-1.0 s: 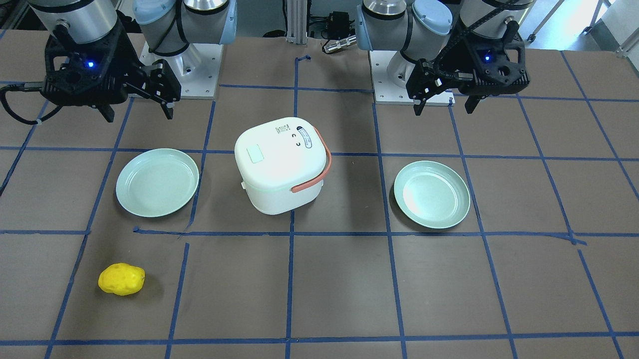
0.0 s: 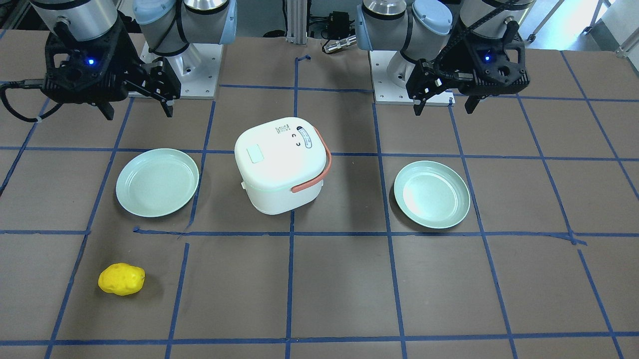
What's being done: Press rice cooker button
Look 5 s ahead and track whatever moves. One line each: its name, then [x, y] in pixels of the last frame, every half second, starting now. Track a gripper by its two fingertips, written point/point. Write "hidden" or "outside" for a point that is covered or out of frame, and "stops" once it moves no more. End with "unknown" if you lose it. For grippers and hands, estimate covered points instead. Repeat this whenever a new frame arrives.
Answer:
robot's right gripper: [168, 113]/[114, 115] [169, 113]/[114, 115] [169, 114]/[114, 116] [170, 114]/[116, 116] [180, 117]/[135, 121] [196, 121]/[186, 122] [222, 120]/[222, 120] [242, 128]/[242, 128] [248, 137]/[248, 137] [251, 143]/[251, 143] [252, 146]/[252, 146]

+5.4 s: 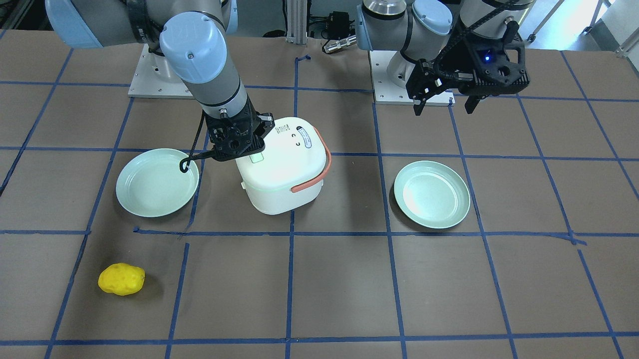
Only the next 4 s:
white rice cooker with orange handle: [283, 166] [283, 164] [283, 162] [284, 158] [286, 154] stops
robot's right gripper: [252, 146]/[252, 146] [254, 148]/[254, 148] [257, 142]/[257, 142] [246, 127]/[246, 127] [209, 133]/[209, 133] [168, 142]/[168, 142] [117, 149]/[117, 149] [118, 134]/[75, 134] [143, 121]/[87, 120]

